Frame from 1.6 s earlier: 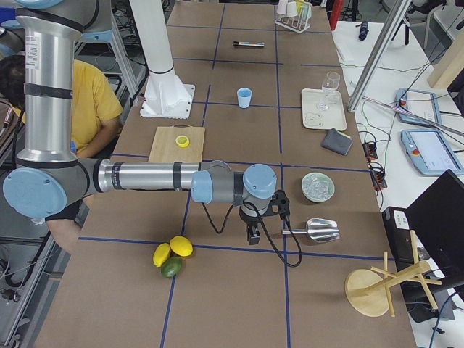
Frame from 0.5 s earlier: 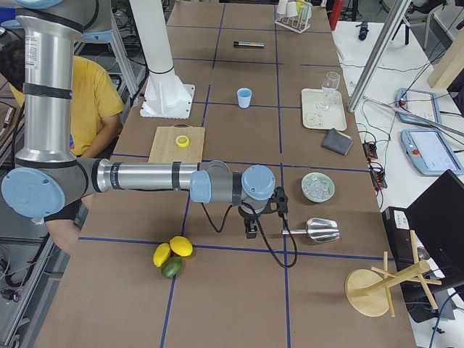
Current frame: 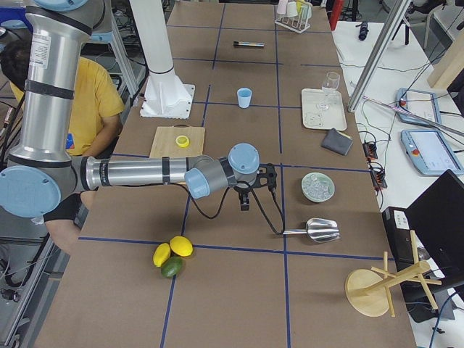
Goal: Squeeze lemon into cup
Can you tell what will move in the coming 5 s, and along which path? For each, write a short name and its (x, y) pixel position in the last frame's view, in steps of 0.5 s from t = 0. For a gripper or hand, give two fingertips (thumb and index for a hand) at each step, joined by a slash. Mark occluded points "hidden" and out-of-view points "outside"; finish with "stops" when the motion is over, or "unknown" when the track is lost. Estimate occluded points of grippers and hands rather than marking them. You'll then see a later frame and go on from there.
human hand on the right: outside outside outside outside outside (48, 148)/(44, 156) (39, 100)/(27, 98) (37, 85)/(23, 79) (39, 88)/(25, 82) (40, 89)/(27, 83) (42, 90)/(29, 84)
robot's right gripper: (242, 182)/(244, 205) (230, 157)/(231, 177) (213, 135)/(214, 153) (197, 127)/(196, 142) (190, 125)/(187, 139) (187, 131)/(183, 145) (184, 133)/(179, 146) (183, 134)/(179, 146) stops

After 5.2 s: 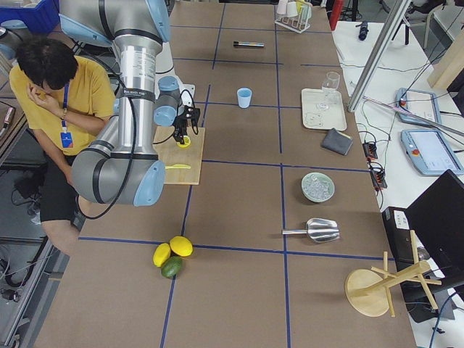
yellow lemon slice: (185, 140) (186, 137) (198, 125) (211, 112) (224, 99) (241, 90) hidden hidden hidden hidden hidden
human hand on the right: (42, 90)/(30, 84) (42, 91)/(30, 85) (43, 91)/(31, 86) (43, 92)/(31, 87) (43, 93)/(32, 88) (42, 93)/(31, 89) (39, 99)/(27, 96) (35, 106)/(23, 104) (42, 128)/(34, 131) (57, 160)/(54, 171) outside
robot's left gripper: outside outside outside outside outside outside outside outside outside outside/(253, 1) (259, 14)/(255, 18)
robot's right gripper: (185, 136)/(183, 144) (186, 133)/(184, 141) (192, 126)/(189, 134) (205, 110)/(202, 118) (225, 94)/(222, 102) (242, 84)/(238, 93) (246, 84)/(242, 92) (247, 84)/(243, 93) (248, 83)/(242, 94) (248, 90)/(243, 103) (244, 115)/(240, 131)

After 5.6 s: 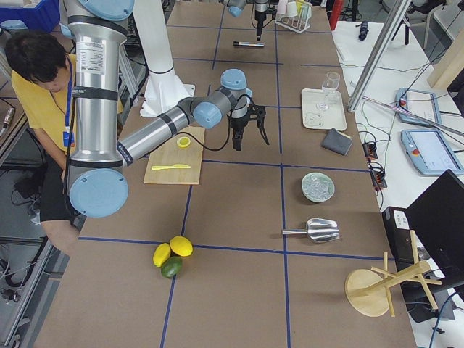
metal muddler with black tip: (249, 44) (249, 44) (249, 44) (249, 44) (249, 44) (248, 43) (248, 41) (246, 53) (244, 66) (249, 71) (251, 76)
robot's left gripper: (260, 33)/(258, 39) (258, 40)/(257, 46) (257, 41)/(256, 46) (257, 42)/(256, 47) (256, 44)/(255, 48) (256, 44)/(256, 46) (256, 42)/(255, 44) (254, 54)/(251, 56) (254, 62)/(250, 64) (261, 64)/(258, 66) (256, 68)/(253, 70)

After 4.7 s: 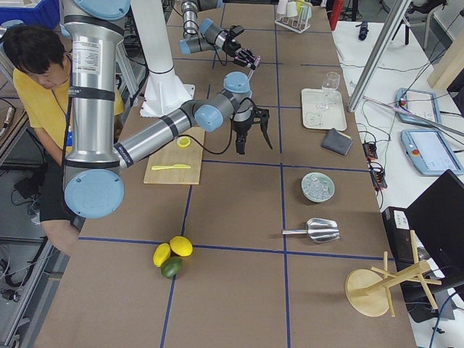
metal muddler with black tip: (251, 73) (251, 77) (250, 81) (250, 84) (248, 87) (251, 71) (255, 54) (256, 52) (256, 51) (256, 49) (253, 47)
robot's left gripper: (258, 66)/(256, 69) (256, 68)/(254, 71) (257, 73)/(254, 76) (256, 77)/(254, 80) (254, 79)/(252, 82) (254, 72)/(251, 74) (261, 45)/(258, 48) (271, 51)/(268, 54) (272, 50)/(269, 53) (264, 47)/(263, 50) (258, 44)/(257, 46)

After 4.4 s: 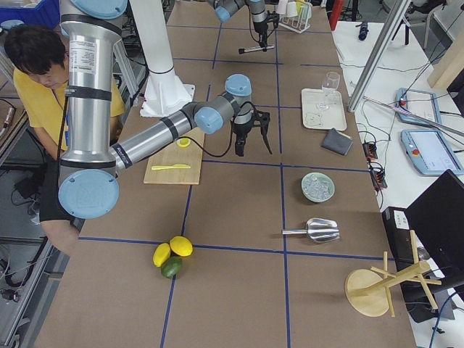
robot's left gripper: (265, 48)/(265, 51) (260, 44)/(259, 47) (256, 45)/(256, 47) (258, 45)/(257, 48) (258, 45)/(258, 48) (258, 45)/(257, 48) (257, 45)/(257, 48) (259, 41)/(258, 48) (269, 22)/(269, 29) outside/(268, 6) outside
robot's right gripper: (245, 138)/(241, 155) (244, 138)/(241, 155) (244, 136)/(241, 154) (244, 135)/(240, 152) (244, 134)/(240, 152) (244, 134)/(240, 152) (244, 134)/(240, 152) (244, 134)/(241, 152) (248, 141)/(245, 160) (255, 169)/(255, 191) (253, 186)/(254, 209)

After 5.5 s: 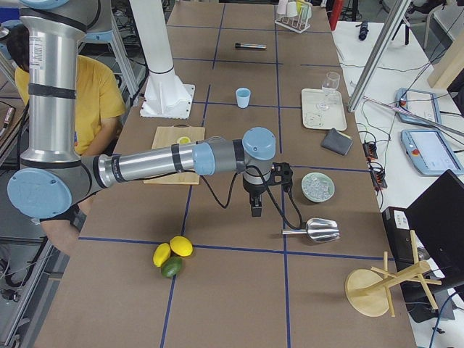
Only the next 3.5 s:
robot's right gripper: (253, 190)/(255, 213) (256, 191)/(258, 215) (256, 192)/(258, 216) (256, 194)/(258, 217) (255, 195)/(256, 218) (252, 196)/(254, 220) (250, 198)/(252, 222) (248, 201)/(250, 225)

